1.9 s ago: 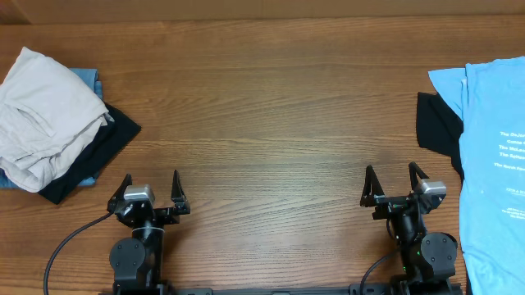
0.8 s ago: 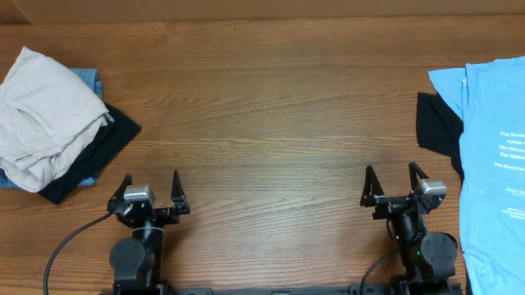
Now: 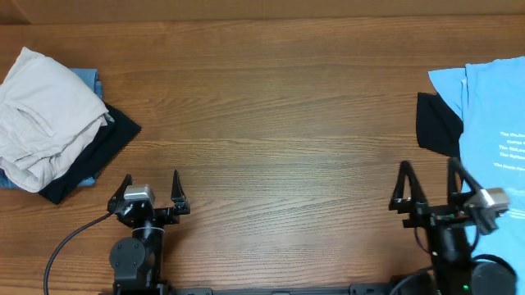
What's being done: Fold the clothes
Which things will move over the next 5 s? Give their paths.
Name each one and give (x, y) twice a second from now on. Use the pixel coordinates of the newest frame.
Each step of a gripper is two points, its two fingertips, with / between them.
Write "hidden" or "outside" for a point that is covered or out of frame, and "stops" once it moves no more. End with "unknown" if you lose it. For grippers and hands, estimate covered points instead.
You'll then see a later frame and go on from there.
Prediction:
light blue T-shirt: (494, 168) (494, 168) (494, 168) (494, 168) (494, 169) (494, 168) (493, 167) (494, 169) (504, 173) (390, 162) (384, 168)
robot's right gripper: (400, 162)/(445, 159) (410, 60)/(465, 68) (455, 40)/(499, 52) (455, 56)/(486, 67) (476, 83)/(476, 84) (466, 63)/(488, 71) (437, 62)/(460, 66) (443, 73)/(443, 73) outside (223, 67)/(223, 67) (270, 52)/(309, 47)

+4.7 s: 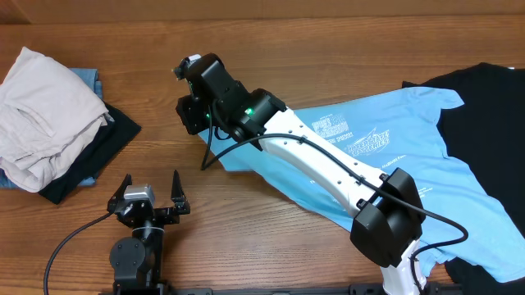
light blue T-shirt: (386, 168) (383, 168) (381, 168) (370, 167) (359, 165) (349, 164) (348, 164) (348, 164) (350, 164) (347, 163) (333, 160)
black T-shirt: (476, 166) (476, 166) (476, 166) (476, 166) (476, 166) (476, 166) (484, 171) (491, 180) (495, 195) stops
robot's right gripper: (179, 111)/(192, 105) (406, 51)/(441, 63) (384, 98)/(388, 100) (353, 104)/(355, 105) (274, 98)/(279, 97) (365, 64)/(373, 65) (419, 123)/(423, 125) (501, 142)/(505, 145) (490, 68)/(518, 94) (342, 79)/(342, 79) (328, 104)/(328, 104)

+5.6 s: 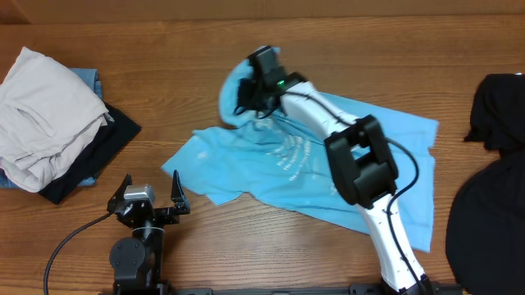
light blue T-shirt: (315, 156) (302, 152) (302, 152) (302, 152) (306, 147) (311, 142) (314, 138) stops
robot's right gripper: (242, 98)/(242, 98) (291, 59)/(296, 59) (405, 101)/(405, 101) (395, 116)/(395, 116) (399, 71)/(399, 71) (424, 58)/(430, 61) (459, 94)/(463, 97) (449, 113)/(459, 121) (424, 154)/(433, 160) (449, 175)/(459, 182) (420, 185)/(433, 193)

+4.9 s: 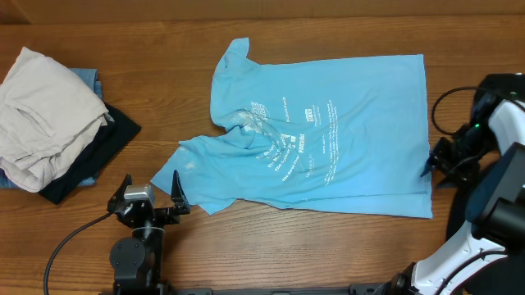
light blue T-shirt: (314, 138) (314, 138) (314, 138) (315, 140) (317, 143) (317, 144) (317, 144) (317, 144) (317, 144) (317, 145) (311, 148)
robot's left gripper: (132, 176)/(175, 172) (132, 176)/(175, 172) (132, 177)/(175, 172) (132, 176)/(175, 172) (132, 176)/(175, 172) (132, 176)/(175, 172) (140, 176)/(183, 176) (140, 155)/(183, 147) (183, 181)/(183, 181) (187, 180)/(187, 180) (188, 210)/(188, 210)
robot's right gripper: (421, 177)/(435, 187) (423, 193)/(431, 199) (426, 220)/(426, 220) (432, 226)/(436, 229) (430, 185)/(445, 196) (378, 127)/(407, 146) (380, 119)/(408, 137) (381, 114)/(409, 131) stops

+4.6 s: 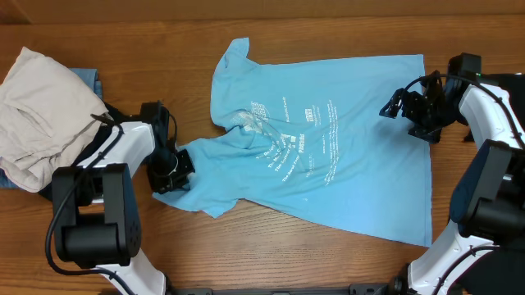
light blue T-shirt: (317, 145) (310, 149) (306, 151) (306, 152) (306, 152) (304, 154) (301, 156) (301, 156) (301, 156) (295, 157) (320, 157)
robot's left gripper: (188, 190)/(188, 190) (186, 223)/(189, 221) (191, 243)/(194, 241) (194, 227)/(194, 227) (198, 196)/(199, 195) (191, 233)/(193, 231) (166, 132)/(194, 119) (197, 142)/(217, 130) (219, 134)/(220, 134) (219, 108)/(219, 108) (292, 134)/(312, 139)

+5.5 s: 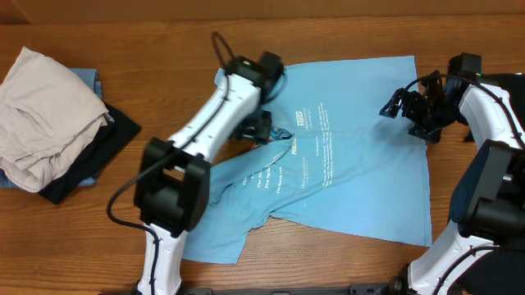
light blue T-shirt: (318, 157) (317, 157) (322, 157) (328, 156) stops
robot's left gripper: (230, 138)/(255, 142) (228, 172)/(251, 173) (249, 176)/(250, 176) (287, 193)/(302, 197) (283, 139)/(298, 143) (277, 138)/(291, 141) (277, 135)/(293, 139) (276, 138)/(290, 142) (284, 121)/(303, 128) (282, 109)/(300, 115) (283, 119)/(295, 125)

